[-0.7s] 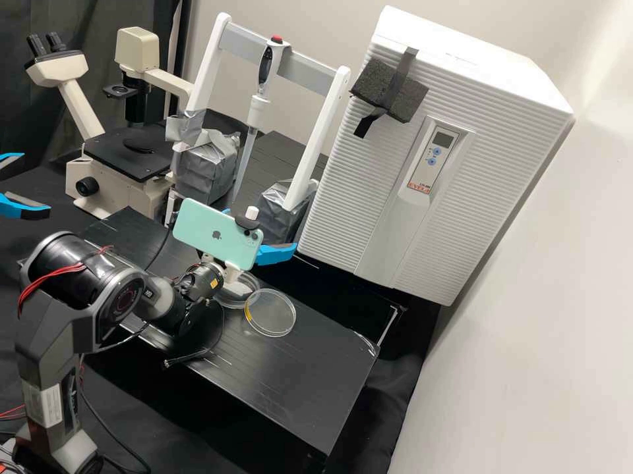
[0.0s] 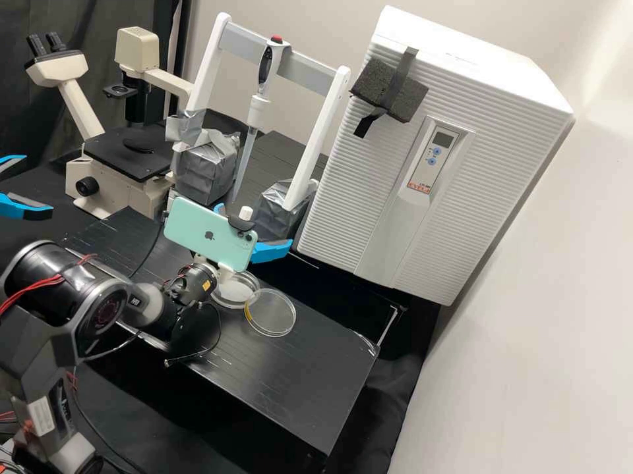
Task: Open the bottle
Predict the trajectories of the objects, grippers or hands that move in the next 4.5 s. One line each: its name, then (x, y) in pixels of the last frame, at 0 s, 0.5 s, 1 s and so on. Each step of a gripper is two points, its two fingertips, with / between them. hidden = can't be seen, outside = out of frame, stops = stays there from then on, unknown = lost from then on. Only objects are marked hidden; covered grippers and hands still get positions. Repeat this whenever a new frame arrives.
robot's right gripper: (291, 247)/(209, 203) (254, 238)/(167, 202) (257, 242)/(173, 205) (259, 252)/(176, 214) (232, 235)/(211, 225) (232, 234)/(211, 224) (227, 229)/(205, 220) (229, 230)/(207, 221) (232, 221)/(210, 212) (224, 223)/(200, 214)

